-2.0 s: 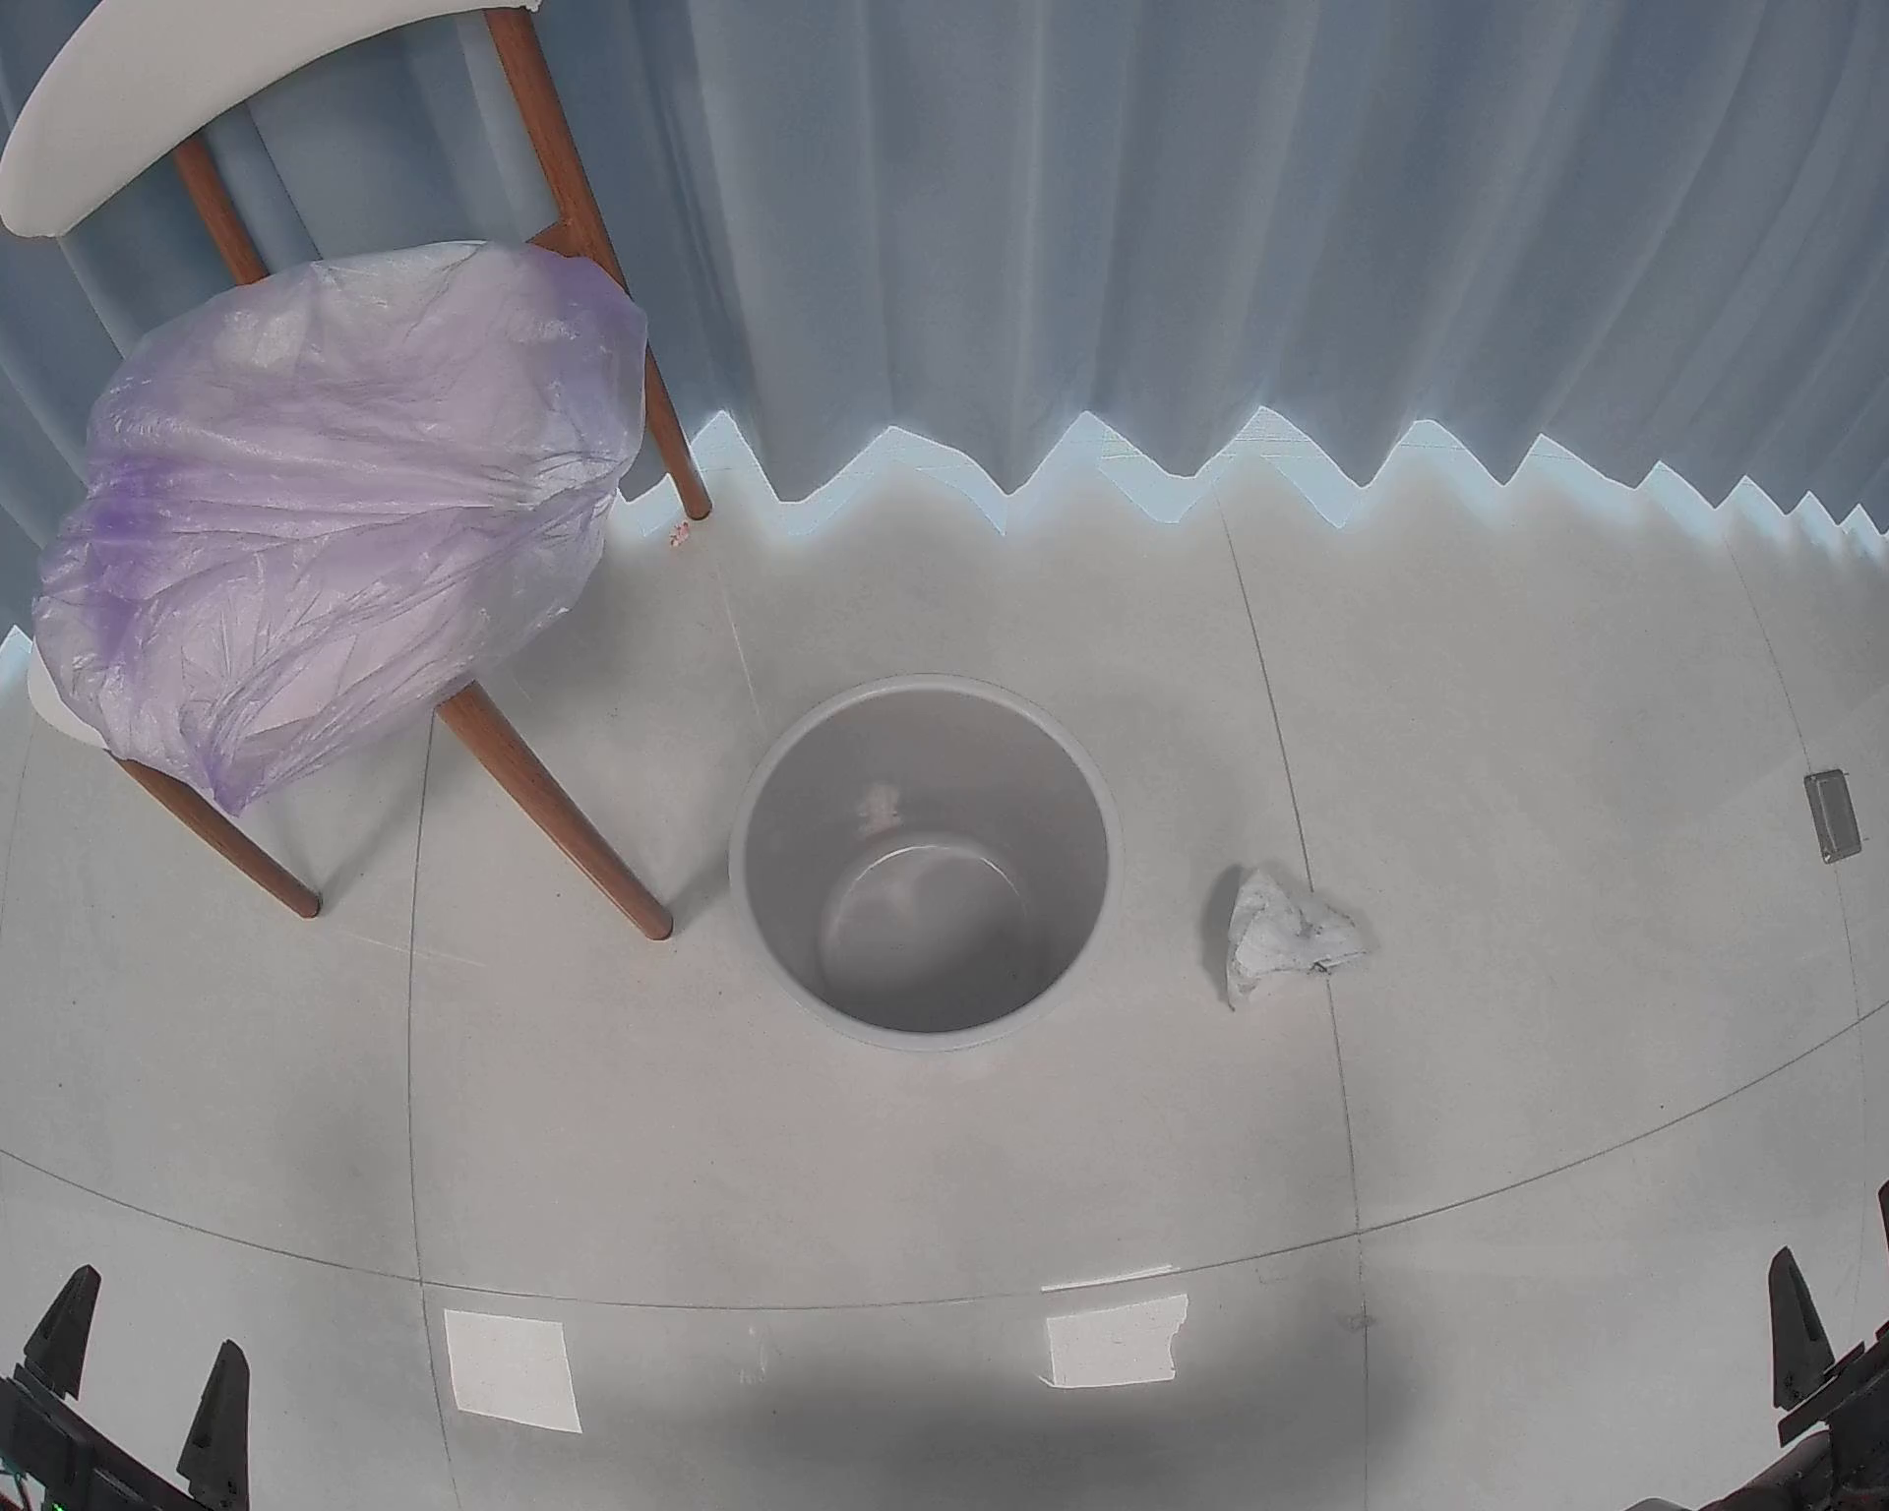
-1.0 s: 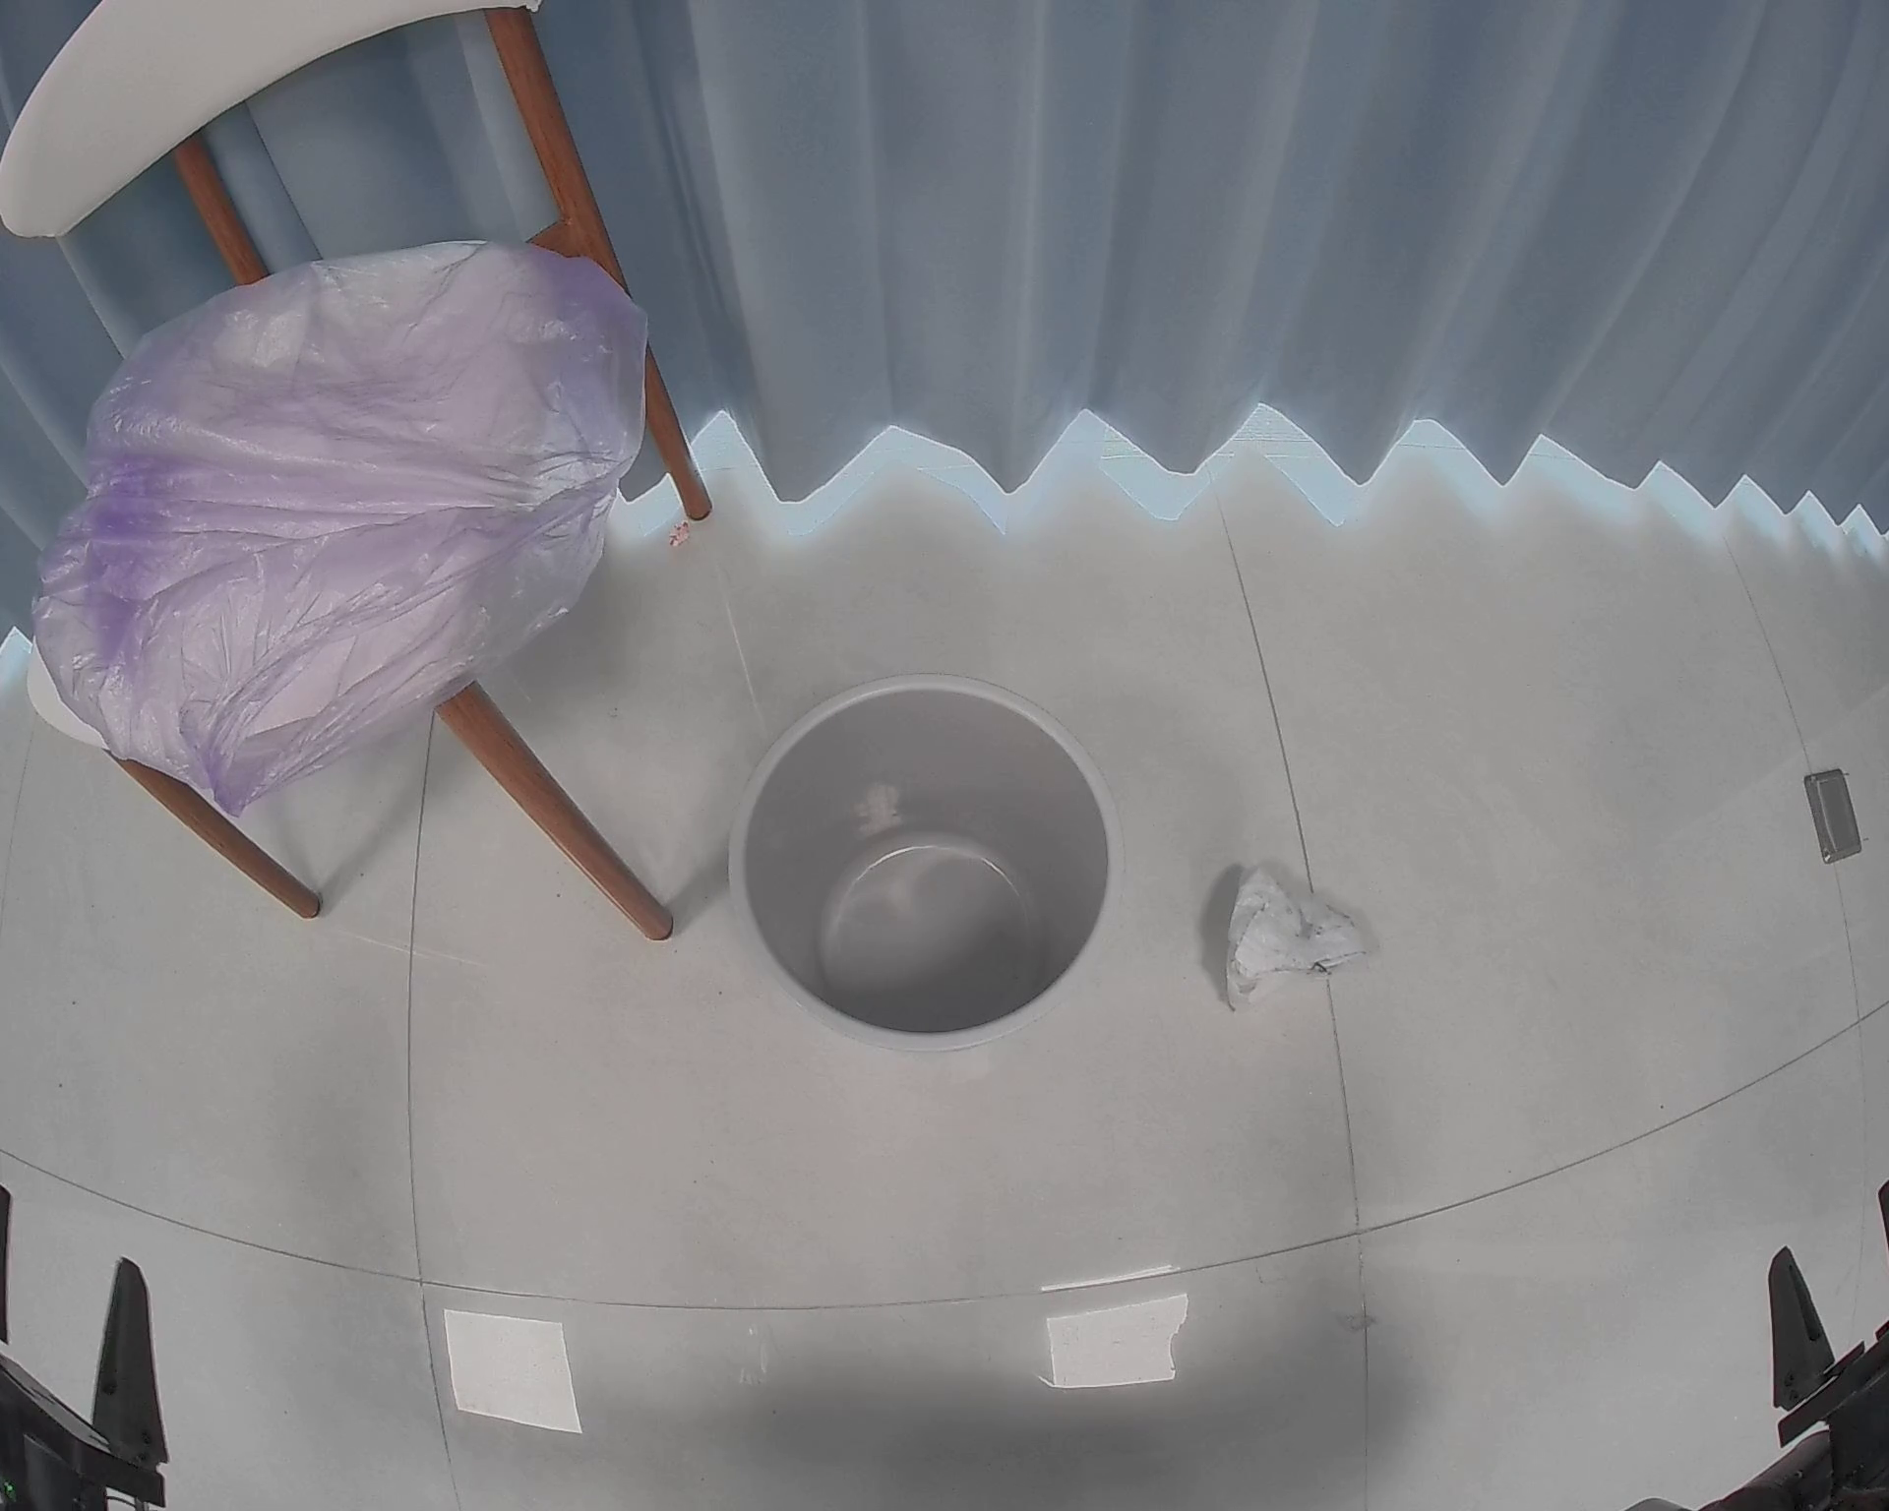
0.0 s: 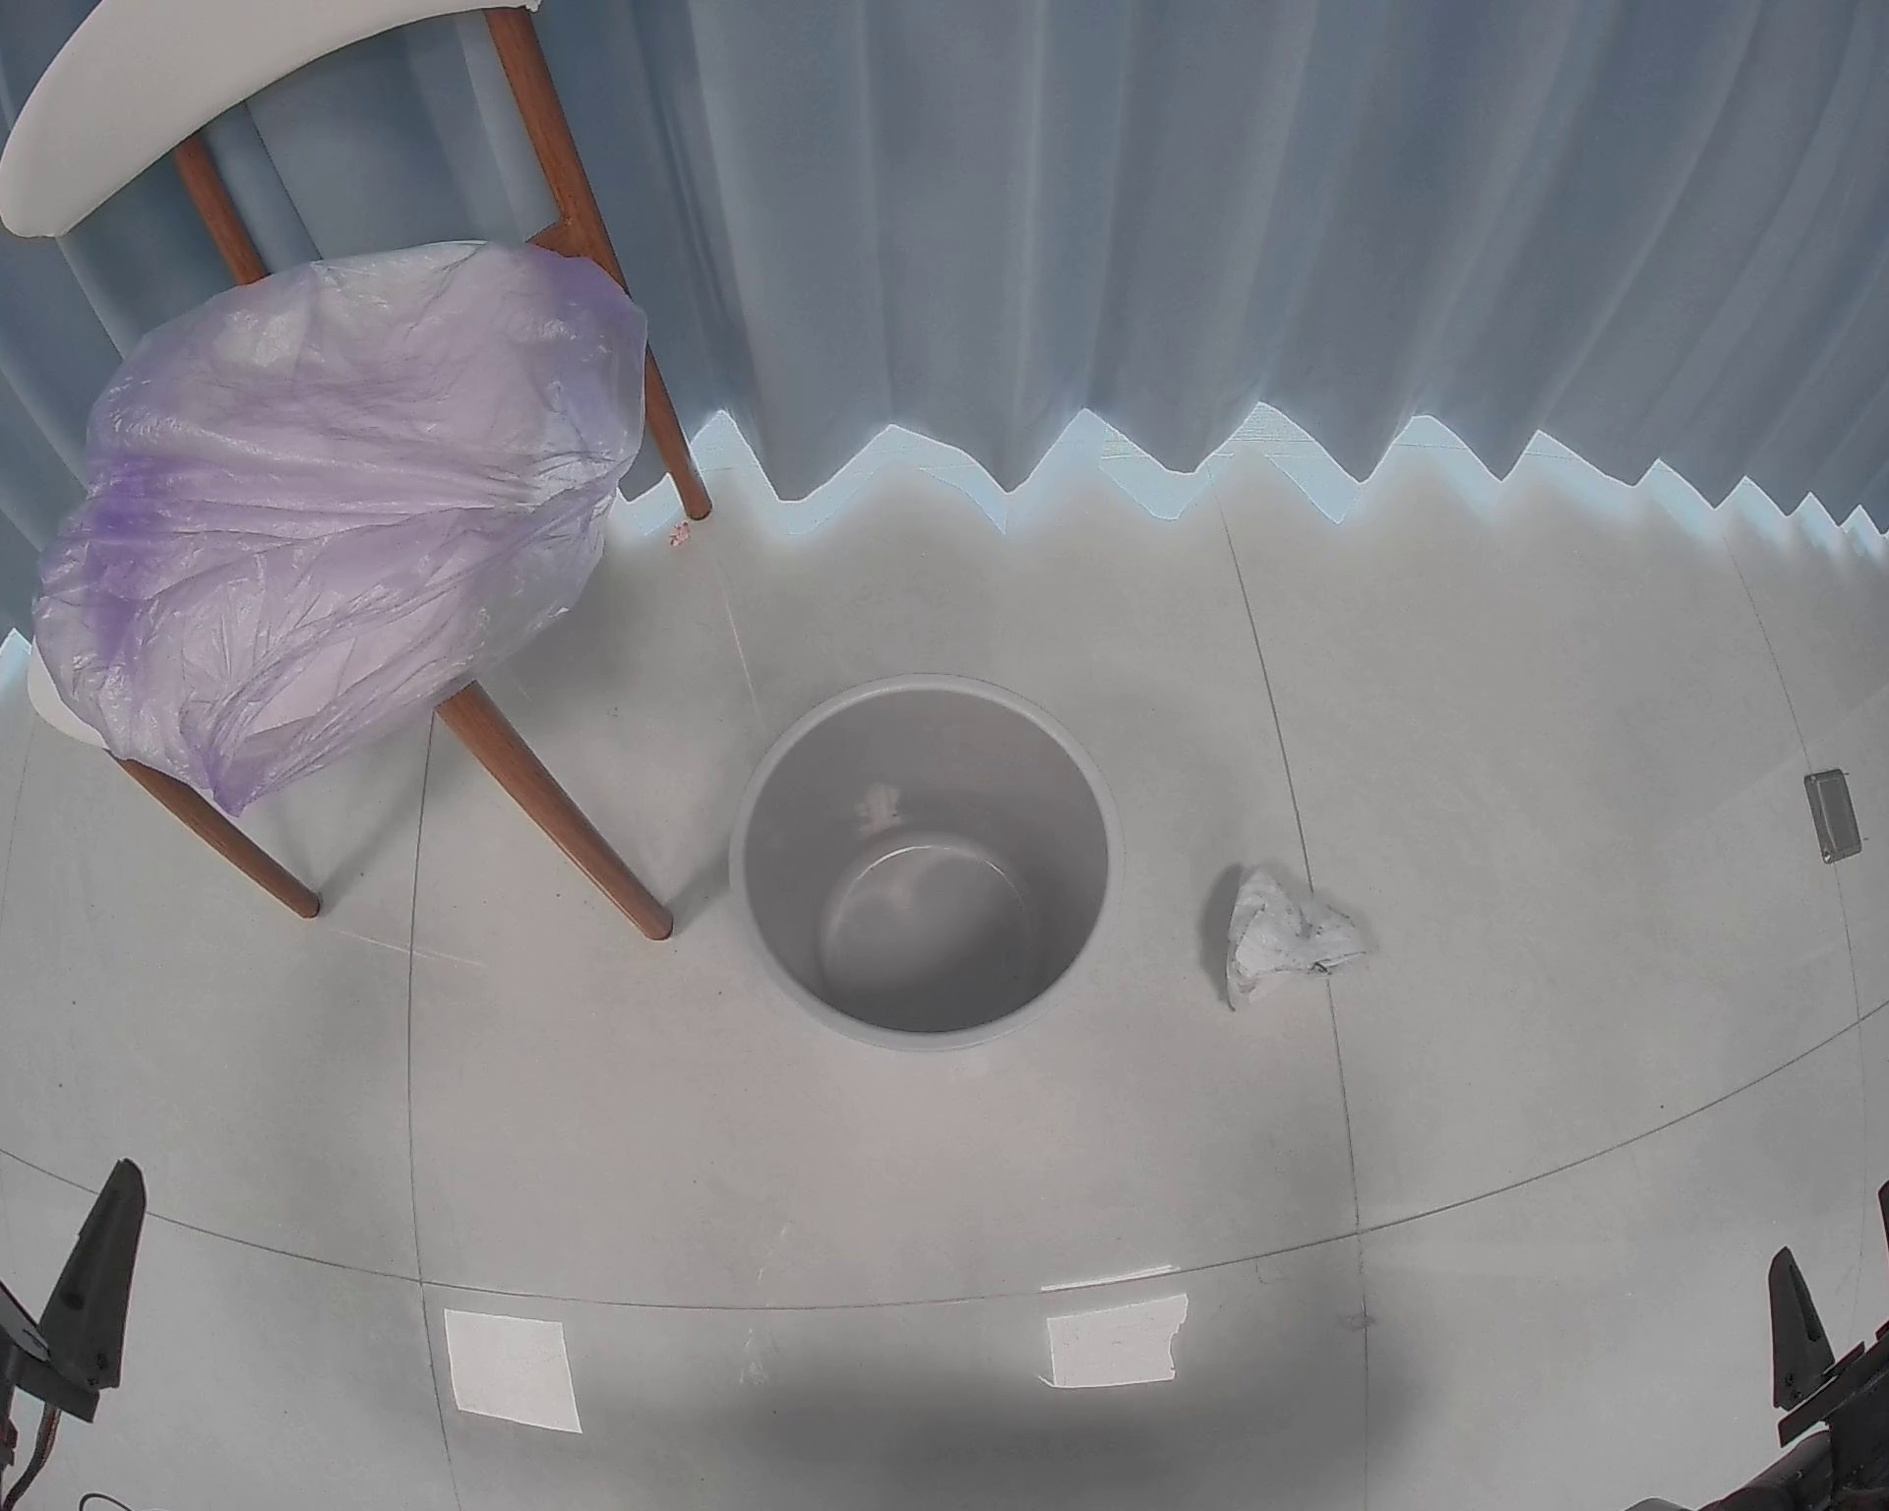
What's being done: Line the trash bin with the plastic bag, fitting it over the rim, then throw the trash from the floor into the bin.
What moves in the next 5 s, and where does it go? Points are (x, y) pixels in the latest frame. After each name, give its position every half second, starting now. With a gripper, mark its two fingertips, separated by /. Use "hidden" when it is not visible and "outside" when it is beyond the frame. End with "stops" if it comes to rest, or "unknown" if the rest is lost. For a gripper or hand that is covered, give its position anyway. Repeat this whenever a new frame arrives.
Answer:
robot's left gripper: outside/(127, 1167) (7, 846)/(157, 1000) (113, 696)/(267, 847) (216, 486)/(371, 648) (346, 390)/(482, 590) (456, 533)/(550, 770) (463, 486)/(538, 712) (531, 527)/(572, 730) (504, 479)/(533, 674) (487, 456)/(516, 639) (491, 470)/(517, 650)

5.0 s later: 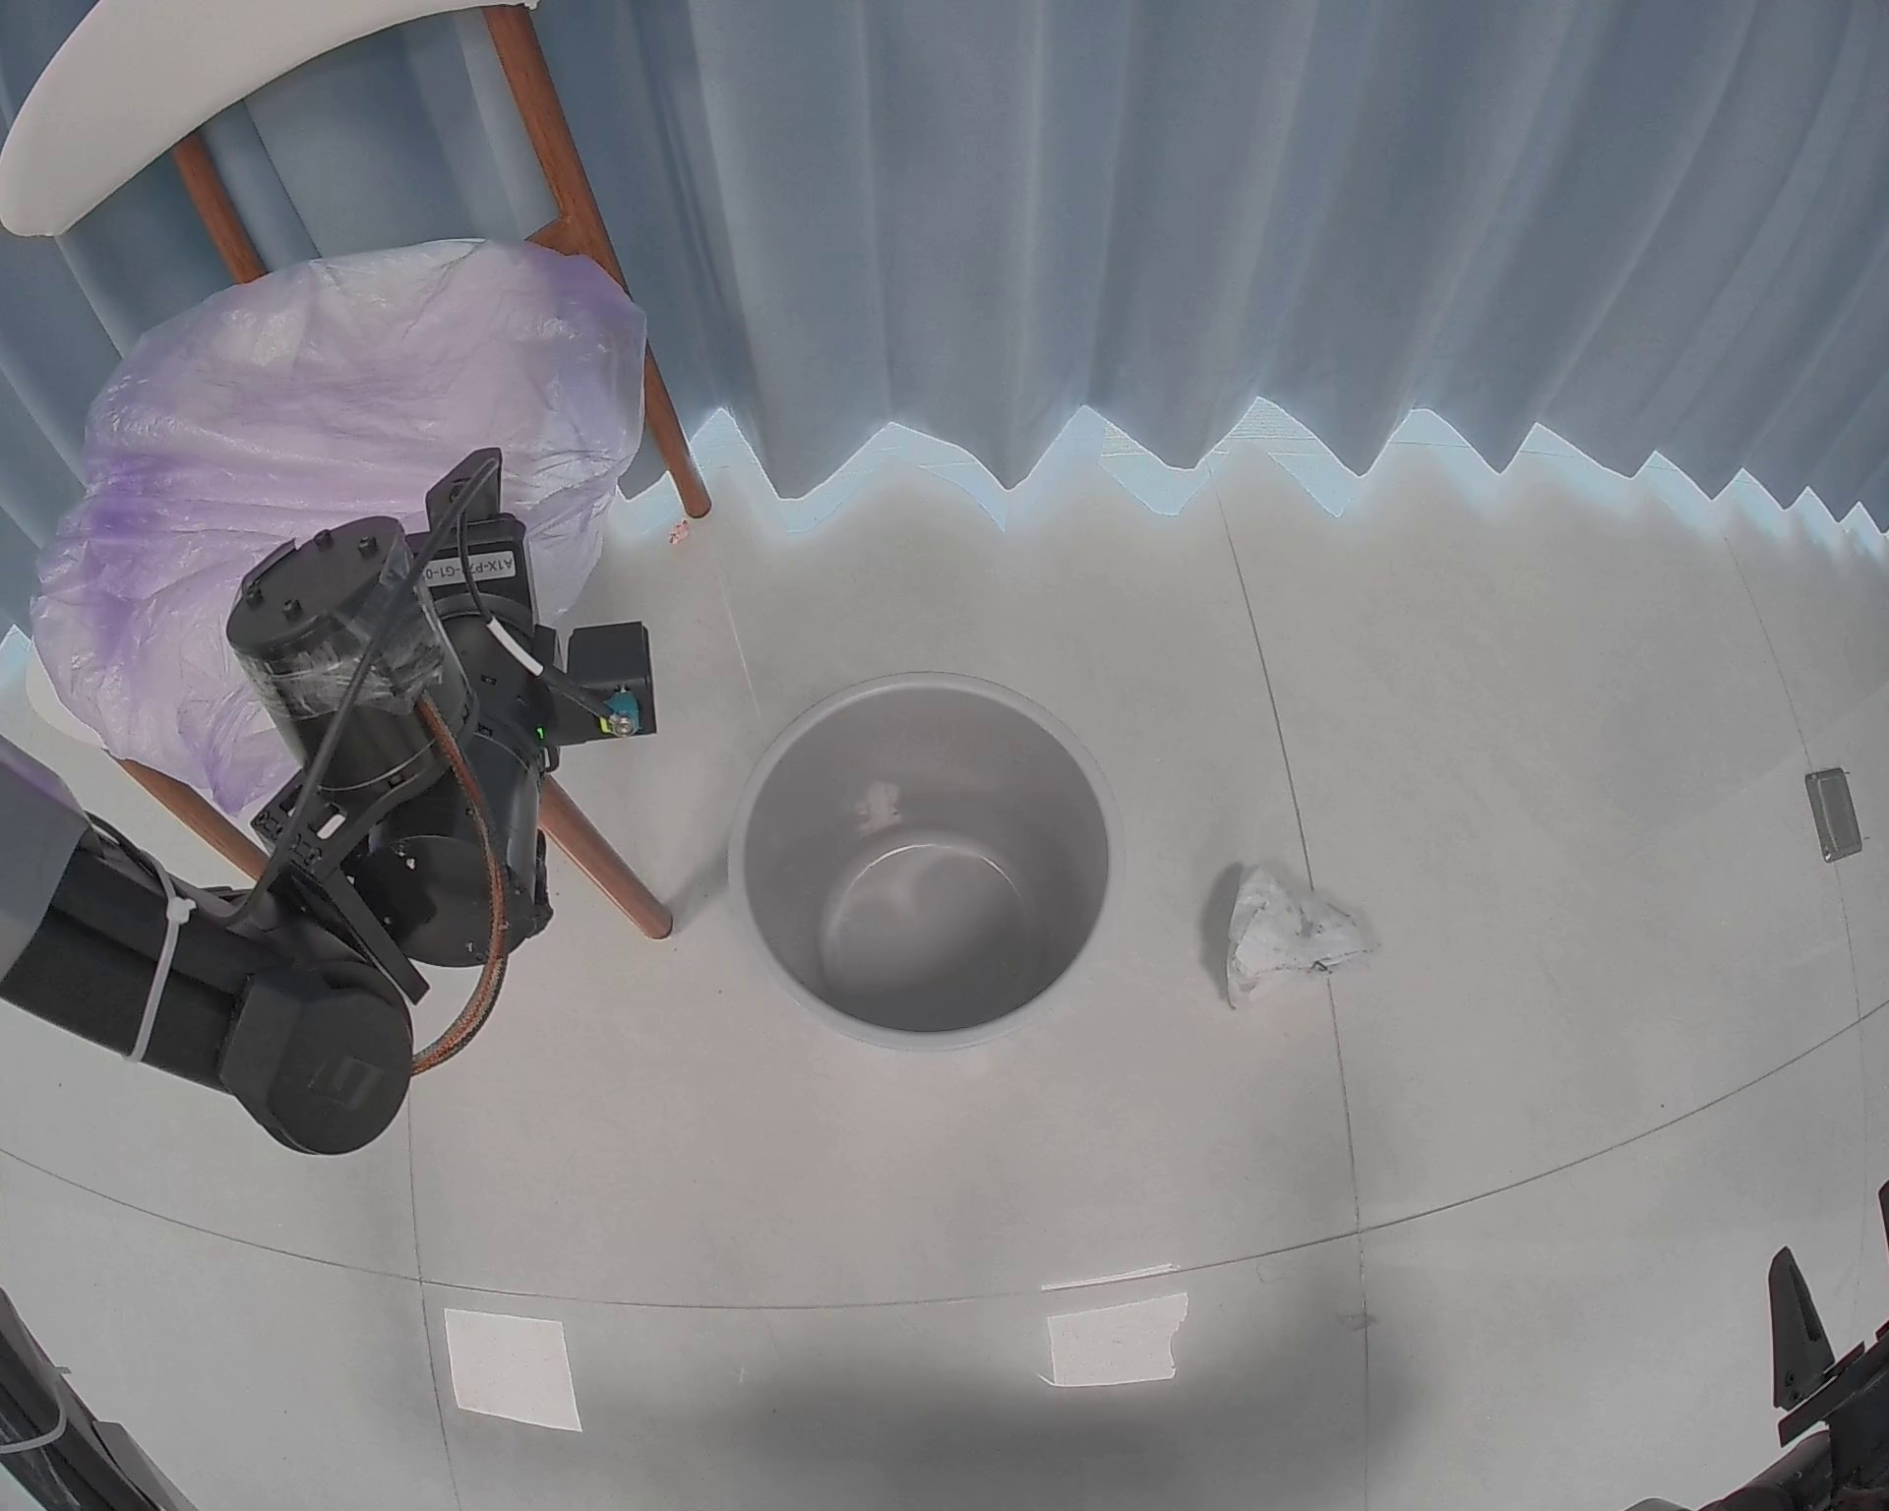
purple plastic bag: (342, 502) (340, 504) (365, 528) (425, 585) (473, 640) (478, 581) (529, 502) (571, 525) (649, 567) (759, 583) (869, 599)
robot's left gripper: (491, 470)/(517, 650) (489, 558)/(490, 568) (534, 634)/(538, 642) (568, 789)/(576, 797) (656, 792)/(666, 799) (629, 493)/(635, 487) (621, 235)/(621, 224) (665, 253)/(666, 244) (906, 410)/(908, 404) (1027, 358)/(1031, 351) (835, 360)/(838, 354)

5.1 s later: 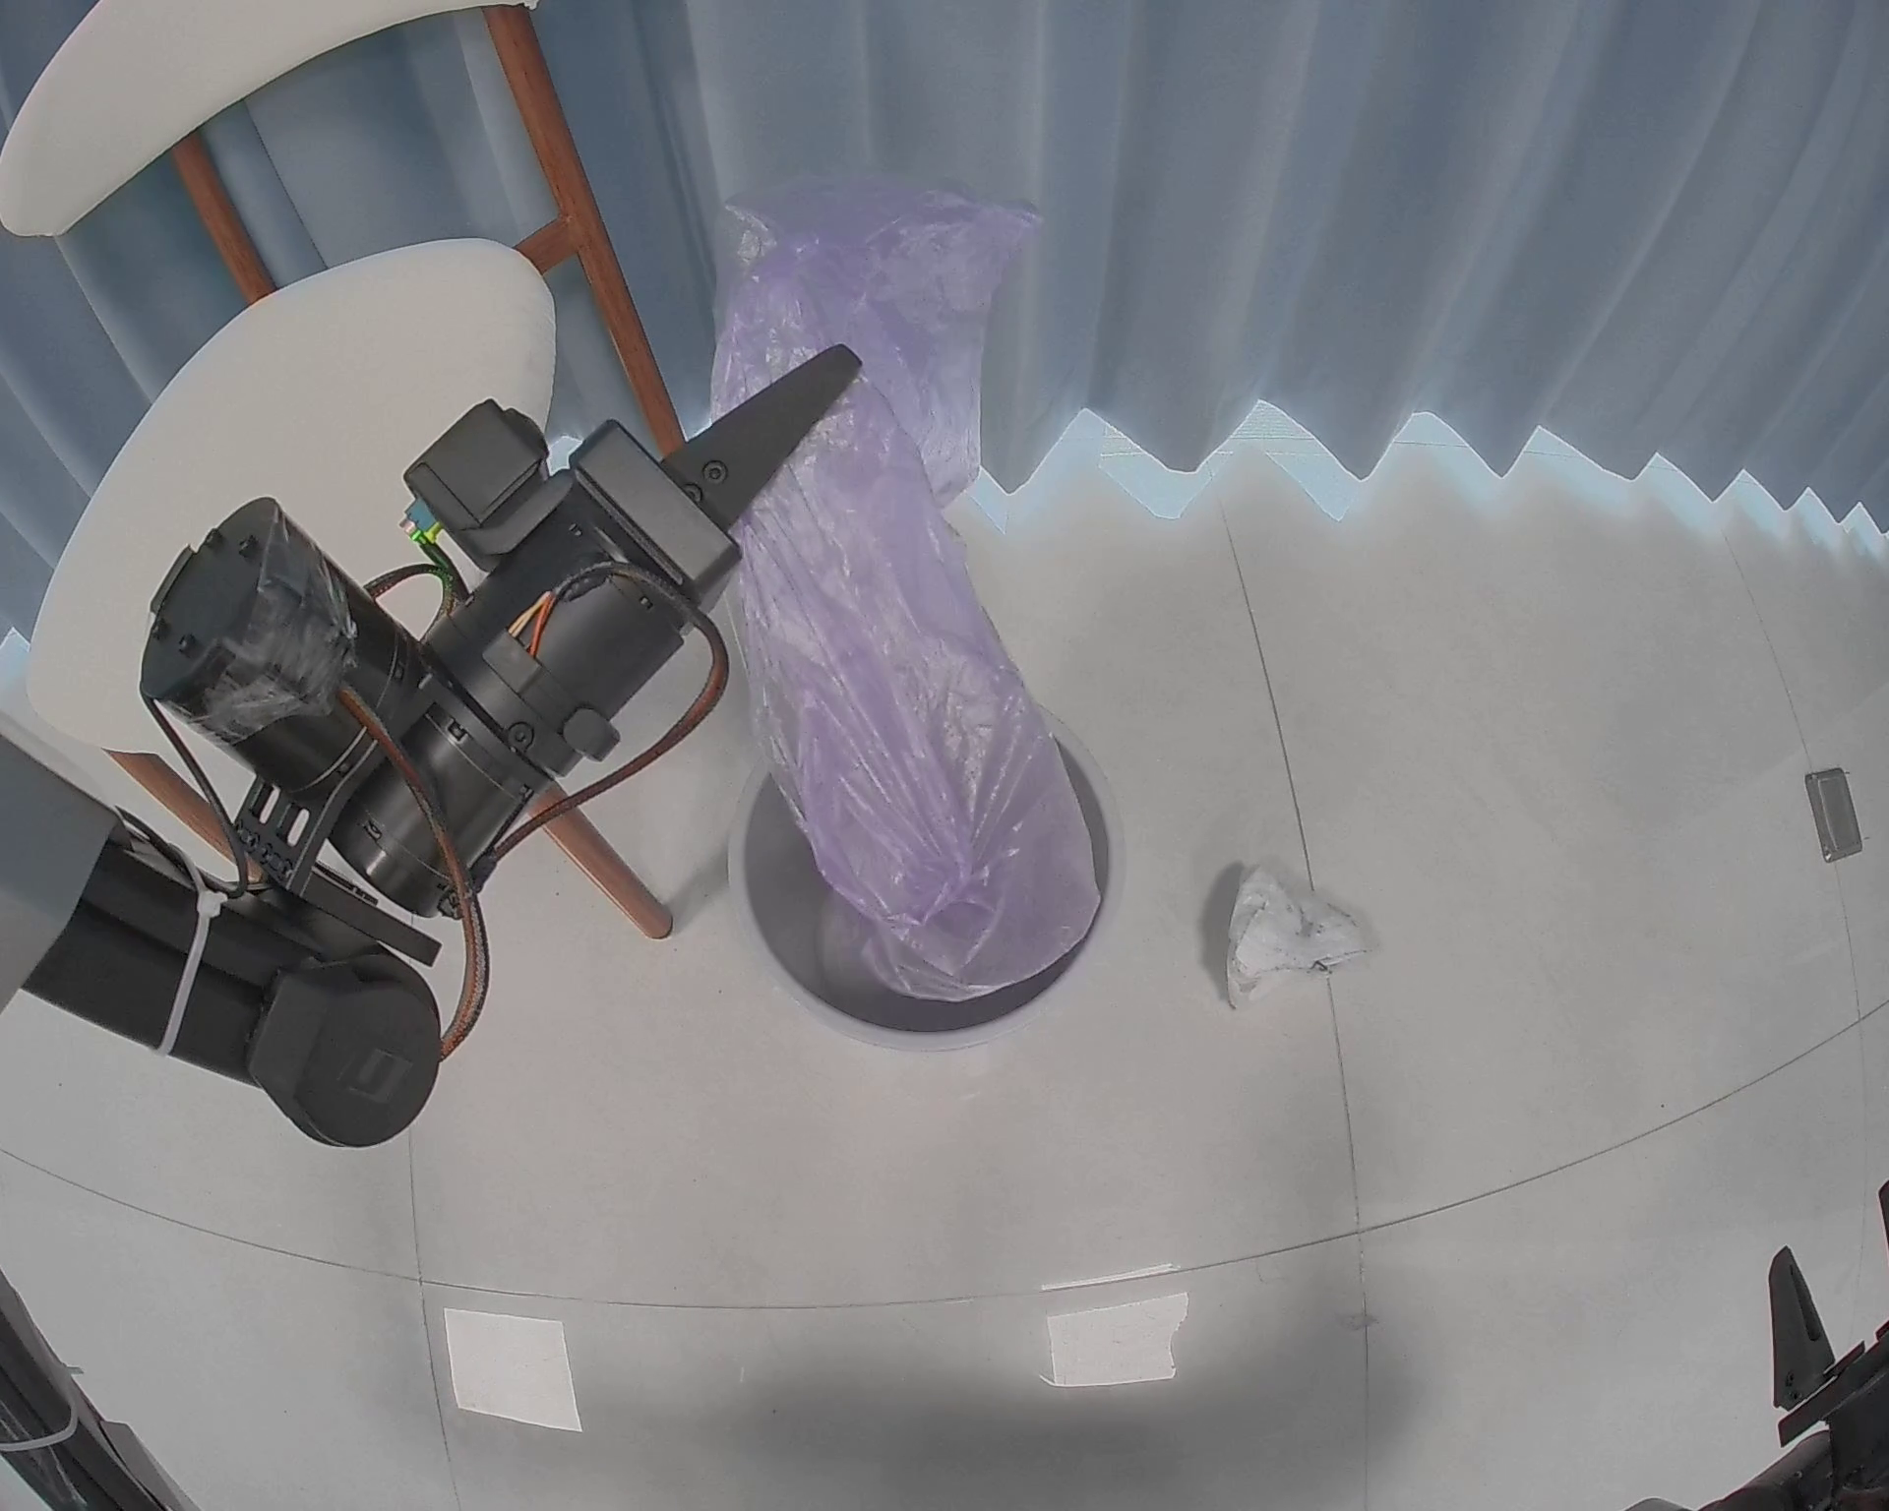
purple plastic bag: (891, 602) (900, 672) (908, 705) (906, 749) (908, 756) (891, 800) (891, 866) (903, 901) stops
robot's left gripper: (838, 372)/(841, 368) (877, 532)/(881, 529) (928, 677)/(933, 675) (907, 737)/(911, 736) (864, 737)/(869, 736) (851, 803)/(855, 802) (876, 802)/(880, 802) (903, 858)/(907, 859) stops
robot's right gripper: (1785, 1258)/(1883, 1198) (1785, 1258)/(1883, 1198) (1785, 1258)/(1883, 1198) (1784, 1258)/(1883, 1198) (1785, 1258)/(1883, 1198) (1784, 1258)/(1883, 1198) (1785, 1257)/(1883, 1198) (1783, 1259)/(1882, 1198) (1791, 1251)/(1886, 1193) outside (1648, 939)/(1709, 983)

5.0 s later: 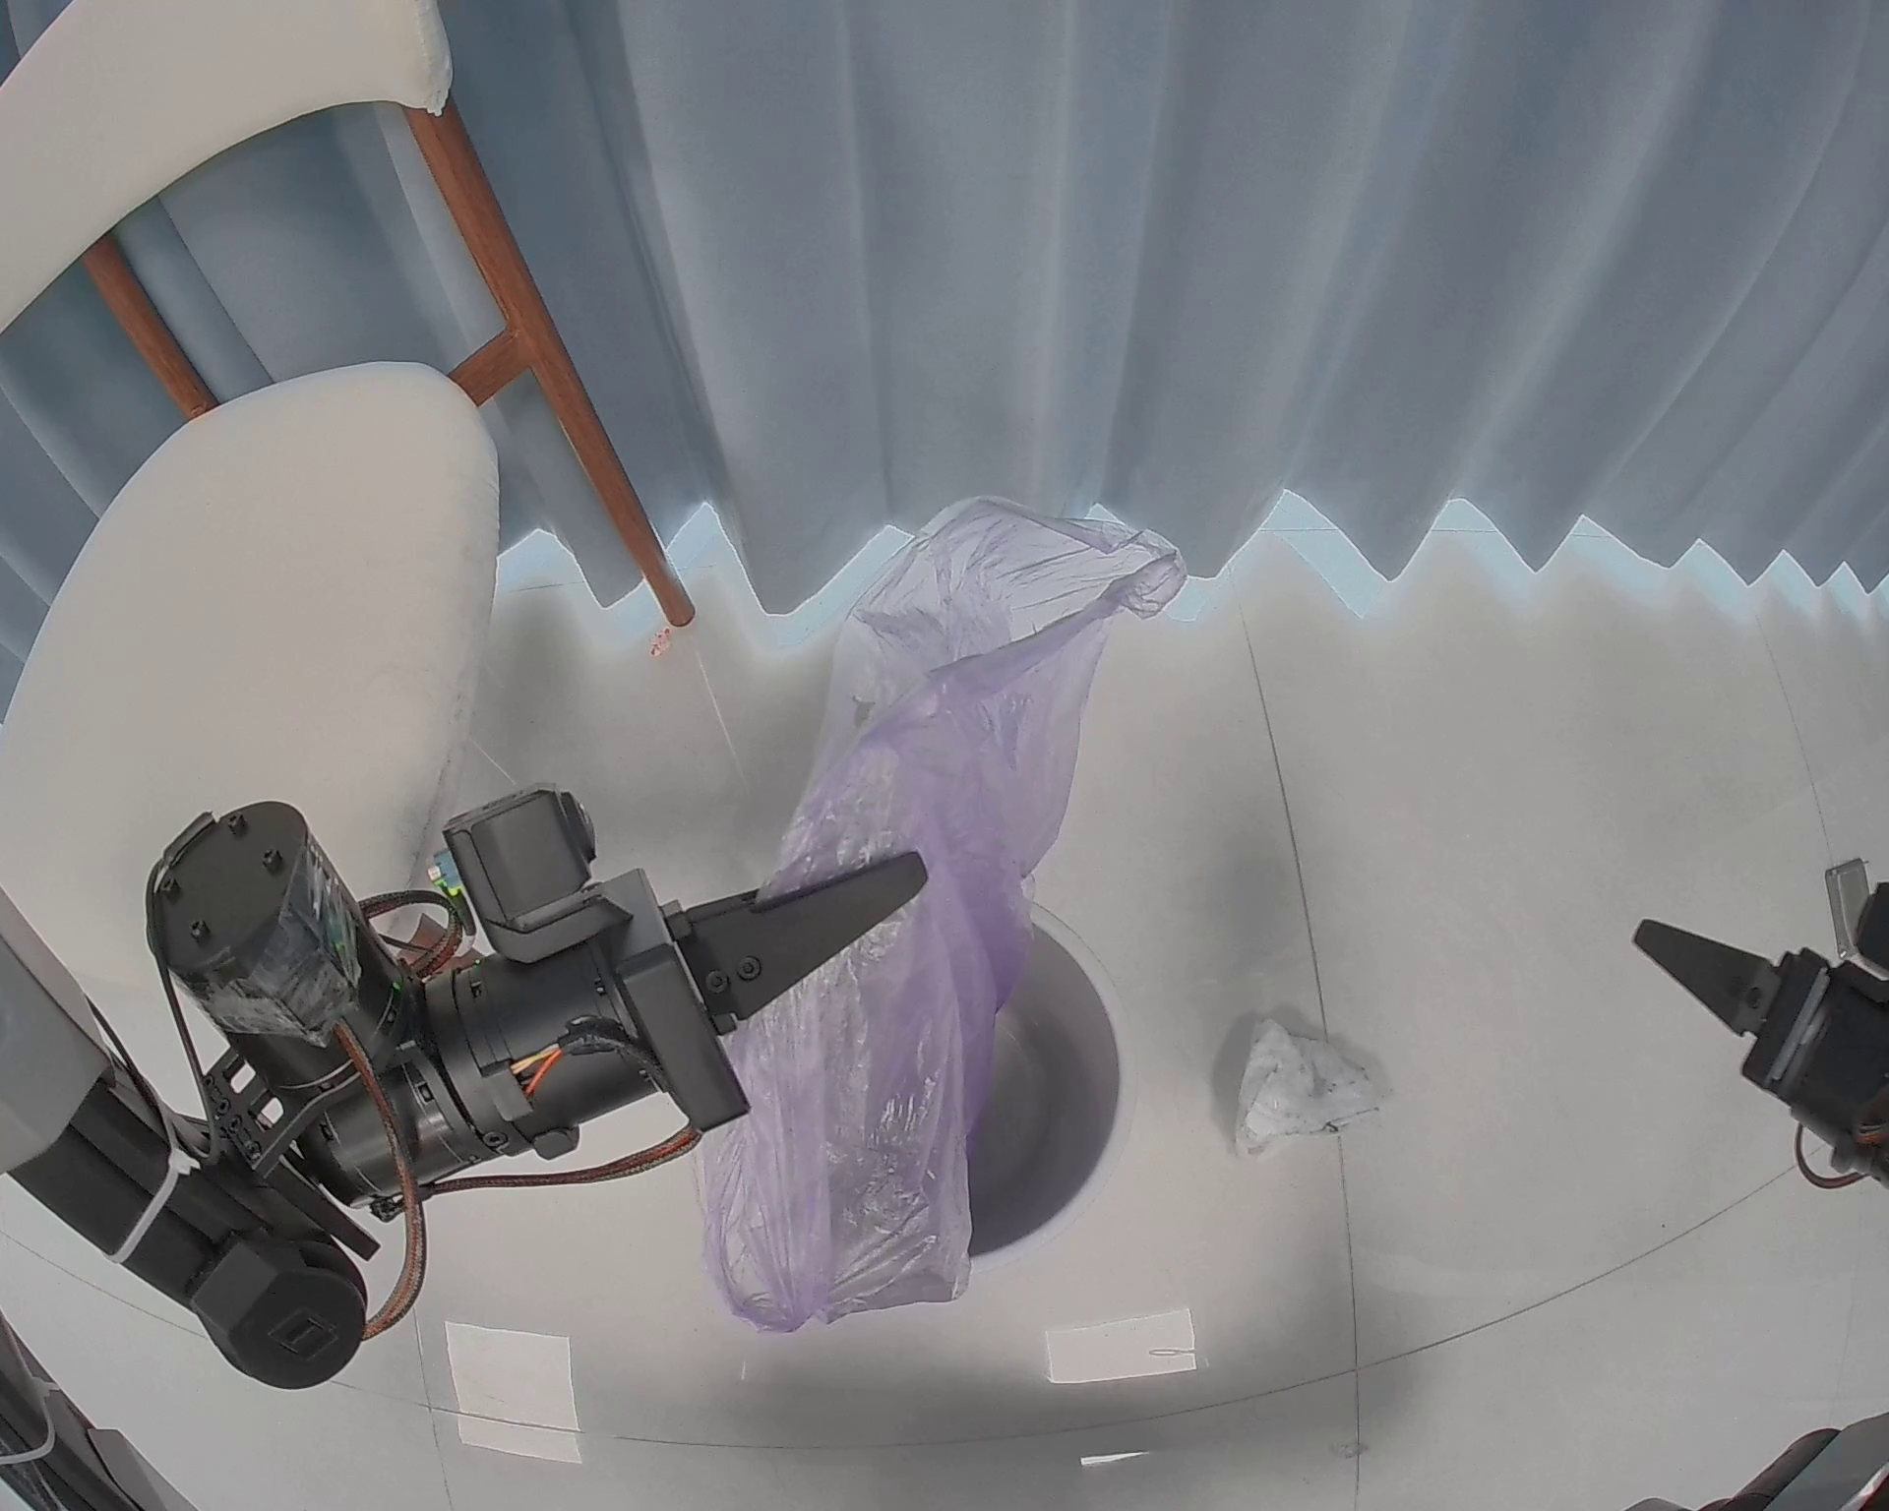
purple plastic bag: (897, 909) (897, 912) (910, 924) (922, 936) (932, 950) (934, 984) (918, 1032) (916, 1016) (918, 986) (909, 965) (918, 962)
robot's left gripper: (906, 870)/(911, 872) (910, 887)/(915, 890) (919, 902)/(924, 905) (944, 951)/(949, 955) (955, 960)/(960, 964) (984, 1009)/(990, 1015) (966, 997)/(971, 1002) (930, 880)/(935, 882) (916, 810)/(922, 811) (900, 787)/(906, 788) (895, 835)/(900, 836)
robot's right gripper: (1648, 939)/(1709, 983) (1493, 964)/(1582, 987) (1437, 838)/(1532, 871) (1286, 723)/(1380, 740) (1182, 708)/(1217, 707) (1057, 725)/(1063, 724) (938, 946)/(944, 945) (1005, 1009)/(1010, 1007) (1089, 1300)/(1095, 1297) (899, 1368)/(905, 1363) (920, 1078)/(927, 1076)

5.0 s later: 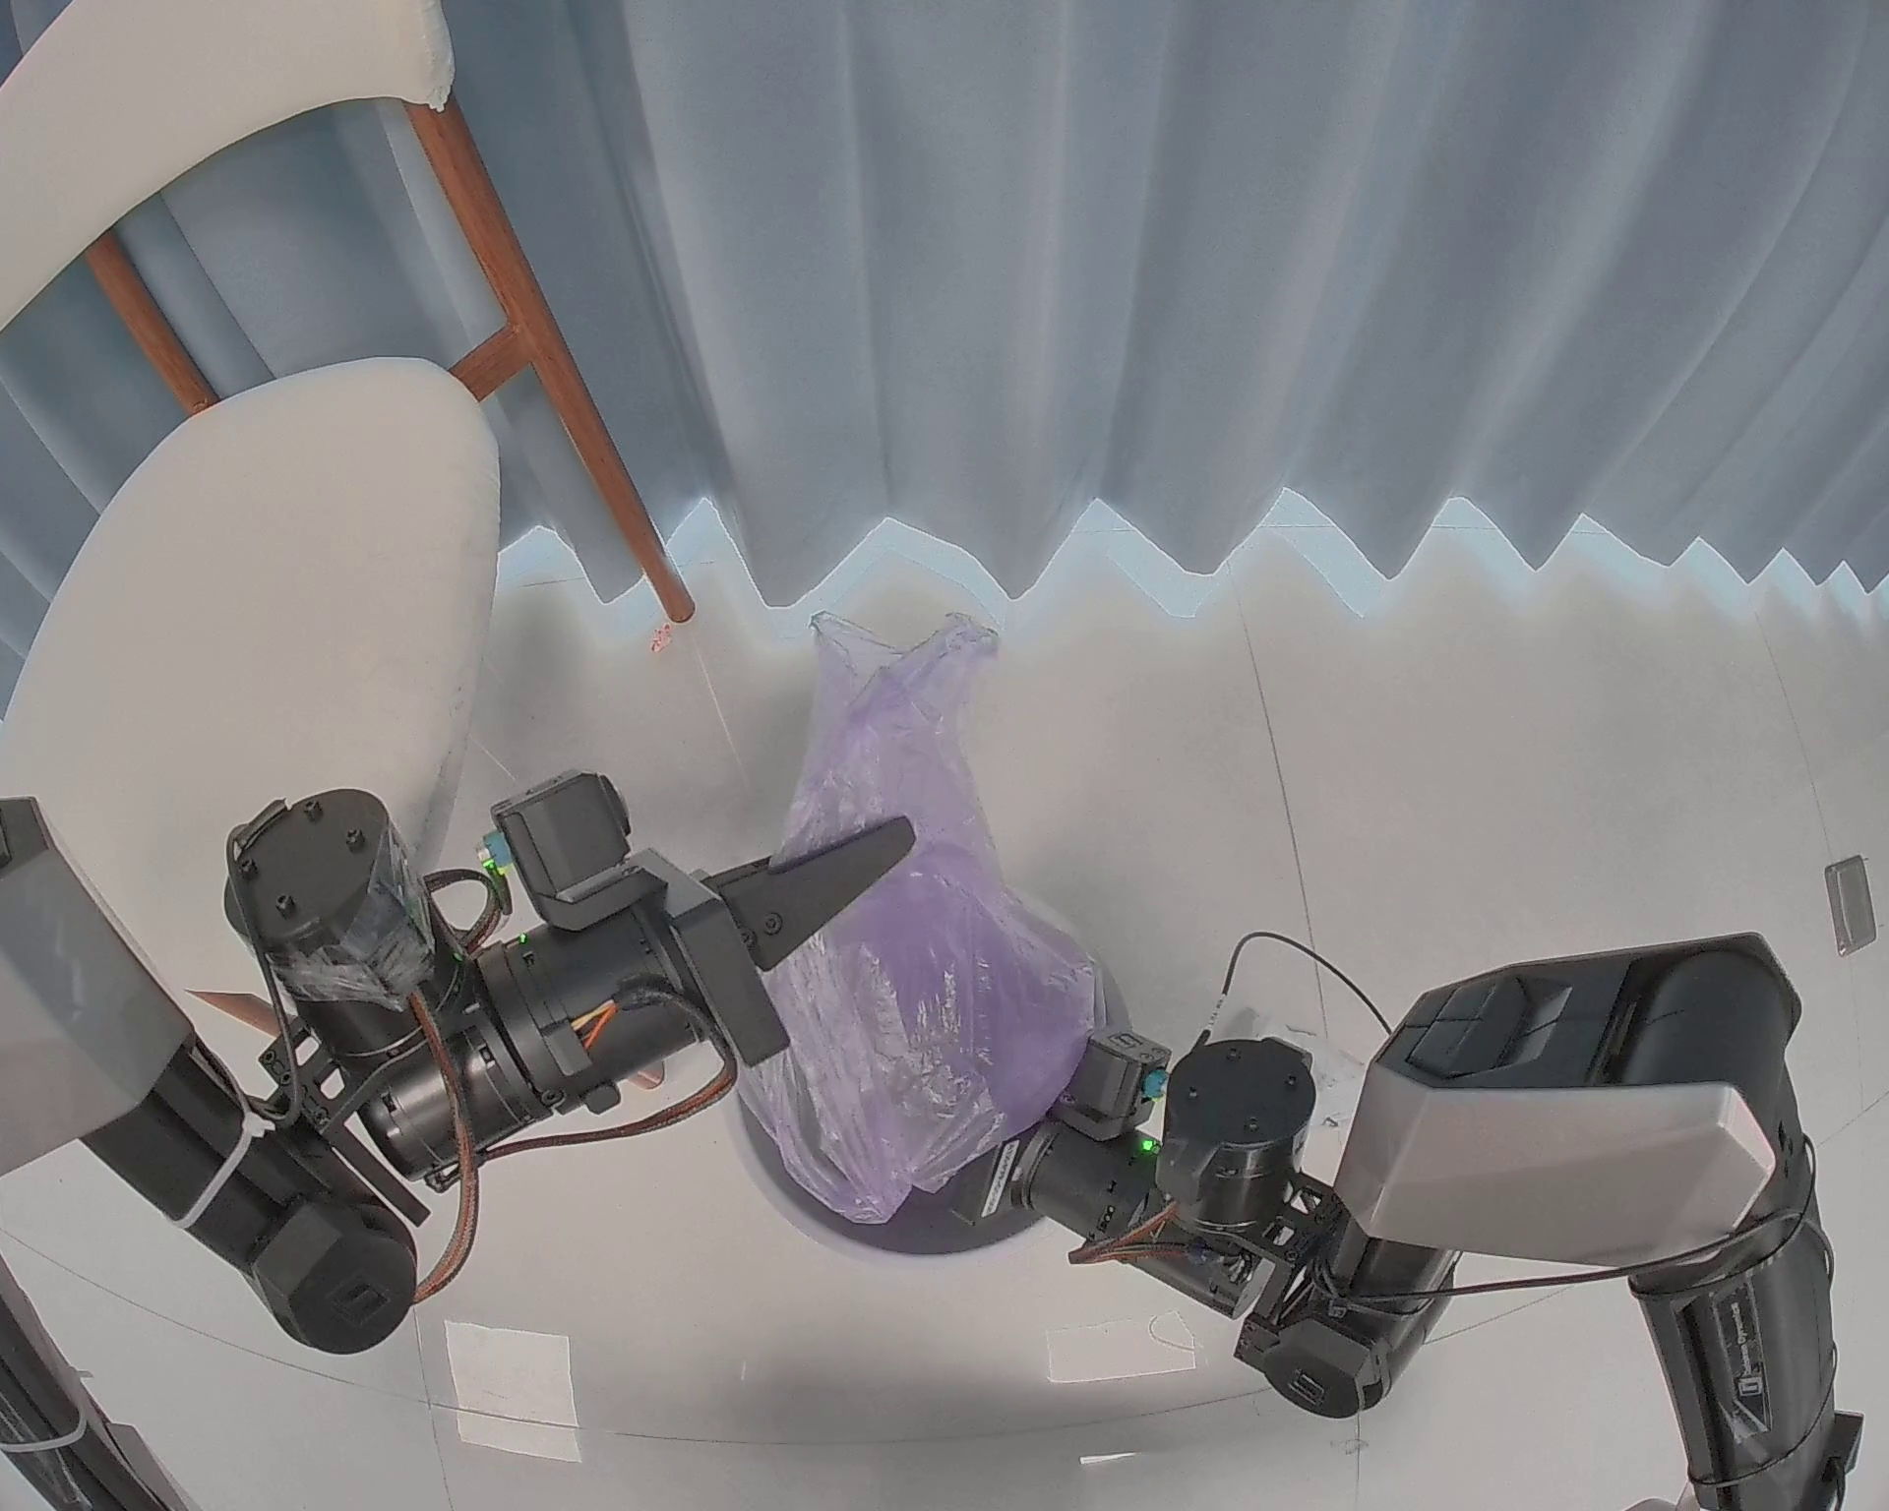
purple plastic bag: (918, 962) (912, 984) (906, 1005) (900, 1027) (926, 1021) (947, 1028) (966, 1044) (982, 1054) (995, 1054) stops
robot's left gripper: (895, 835)/(900, 836) (881, 863)/(887, 865) (895, 924)/(901, 927) (914, 958)/(919, 962) (938, 972)/(945, 979) (978, 1072)/(984, 1080) (948, 1228)/(954, 1237) (957, 1253)/(962, 1262) (968, 1204)/(974, 1212) (990, 1146)/(997, 1155) (916, 1060)/(1038, 1225)
robot's right gripper: (920, 1078)/(927, 1076) (956, 1209)/(962, 1206) (1121, 1222)/(1126, 1219) (1349, 1040)/(1351, 1039) (1359, 908)/(1361, 911) (1306, 909)/(1309, 912) (1167, 976)/(1251, 1025) (1083, 929)/(1174, 1001) (1117, 959)/(1122, 963) (1126, 973)/(1131, 976) (1120, 990)/(1125, 993)

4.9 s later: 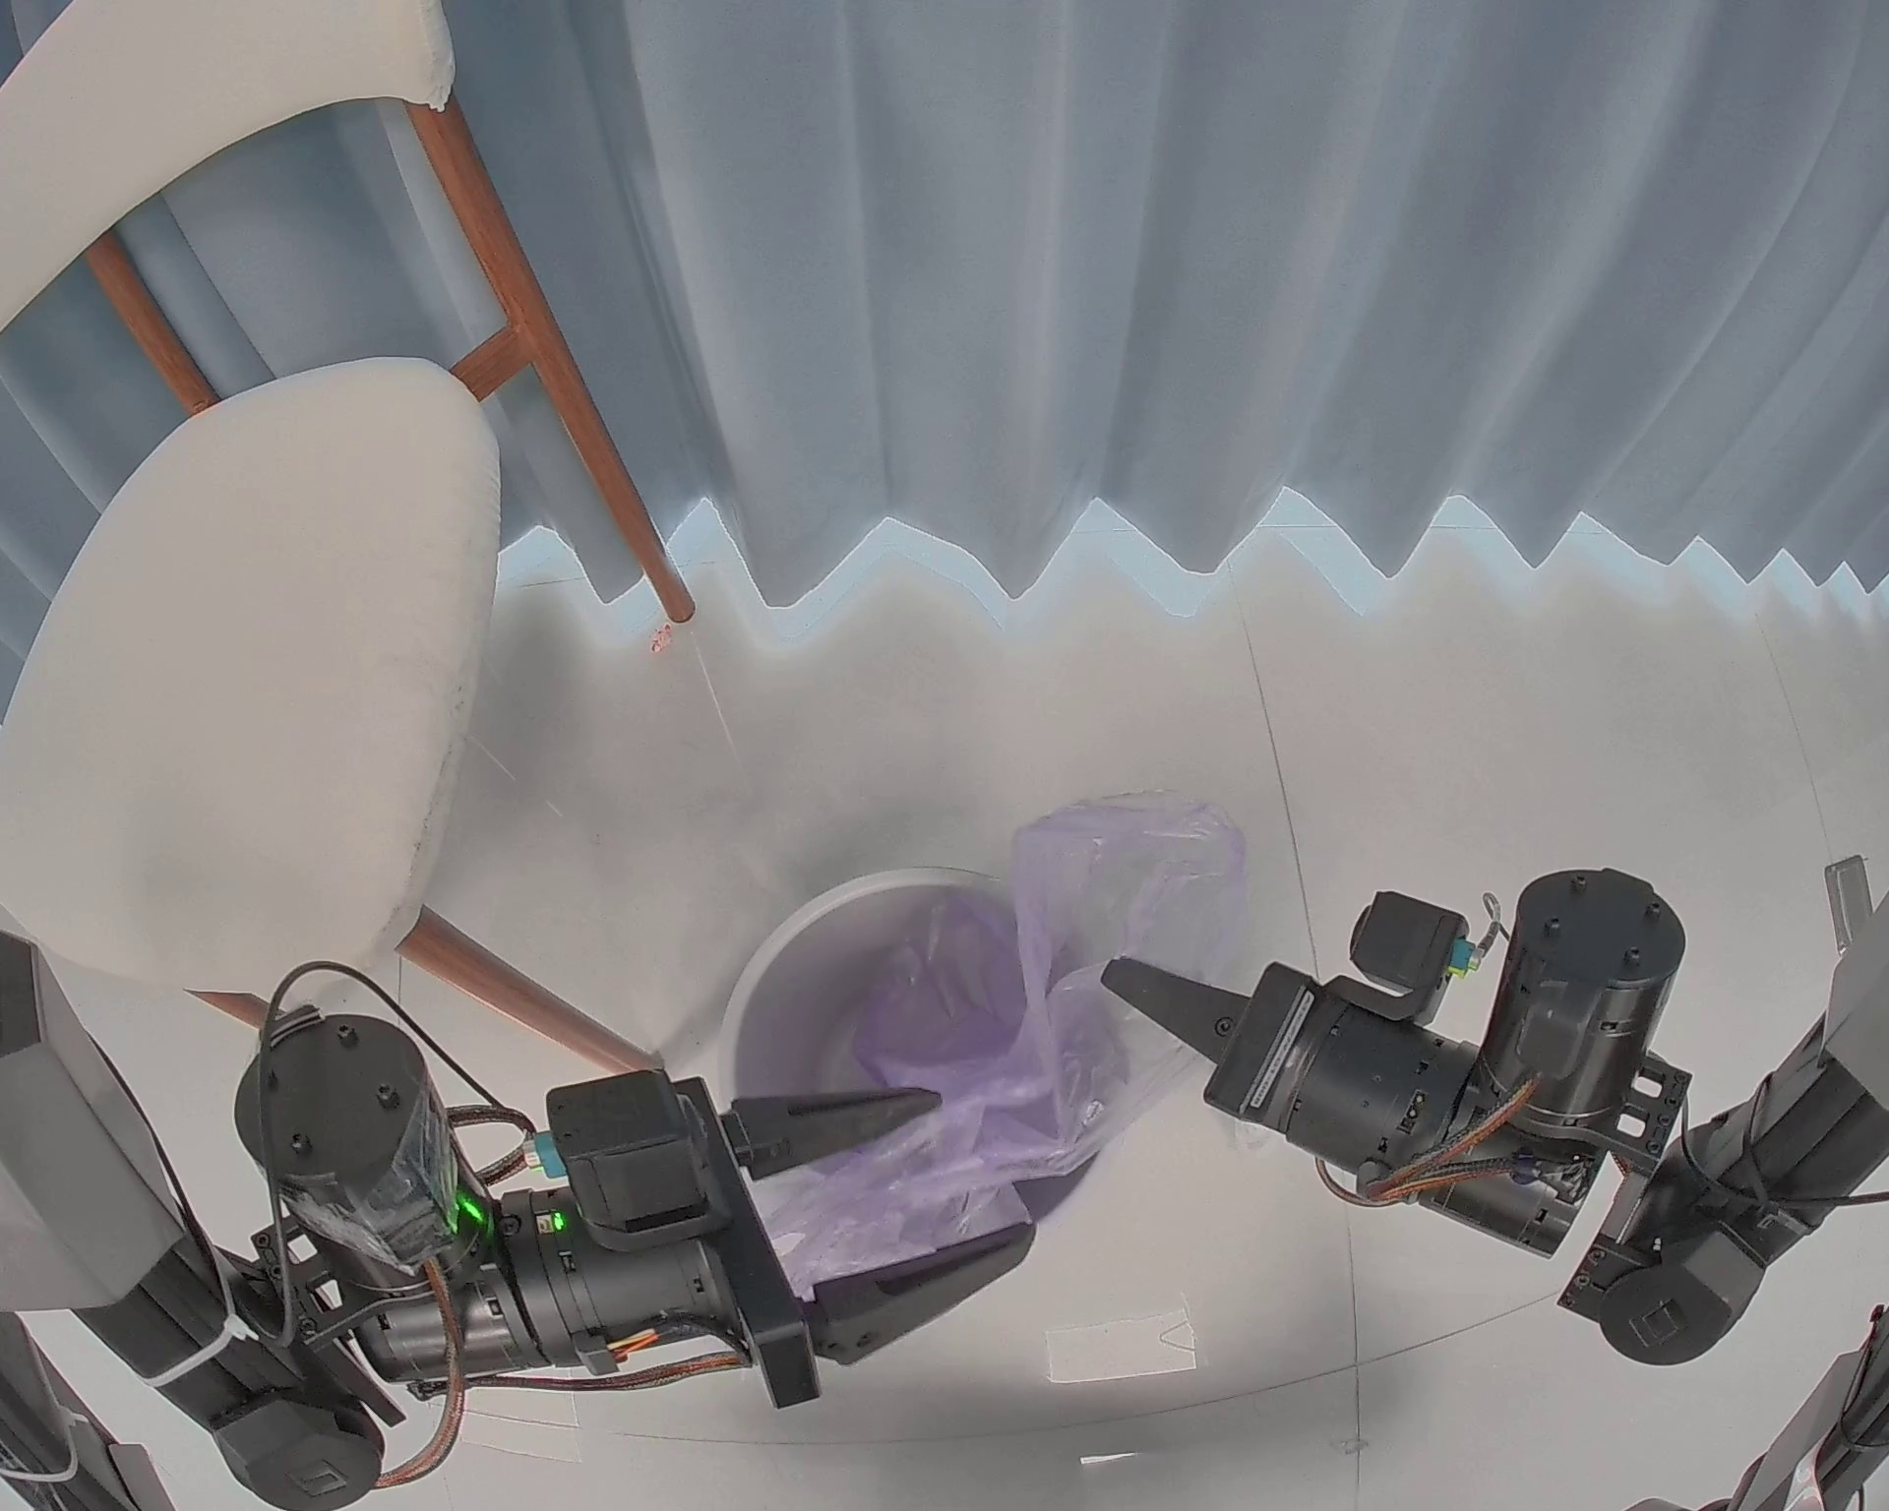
purple plastic bag: (998, 1054) (998, 1055) (998, 1057) (997, 1063) (993, 1065) (992, 1065) (992, 1065) (990, 1078) (999, 1091) (1023, 1110) (1030, 1110)
robot's left gripper: (935, 1106)/(1018, 1229) (830, 1042)/(977, 1179) (681, 1016)/(823, 1145) (687, 1089)/(812, 1224) (690, 1133)/(808, 1277) (699, 1100)/(817, 1230) (774, 1118)/(817, 1164) (813, 1092)/(819, 1097) (827, 1051)/(833, 1055) (793, 1009)/(799, 1013) (777, 974)/(784, 977)
robot's right gripper: (1118, 983)/(1124, 986) (1135, 947)/(1140, 951) (1176, 890)/(1180, 894) (1181, 889)/(1185, 893) (1180, 883)/(1184, 887) (1178, 888)/(1181, 892) (1179, 890)/(1183, 894) (1162, 871)/(1166, 875) (1136, 923)/(1227, 985) (1358, 1041)/(1452, 1081) (1250, 1097)/(1357, 1120)

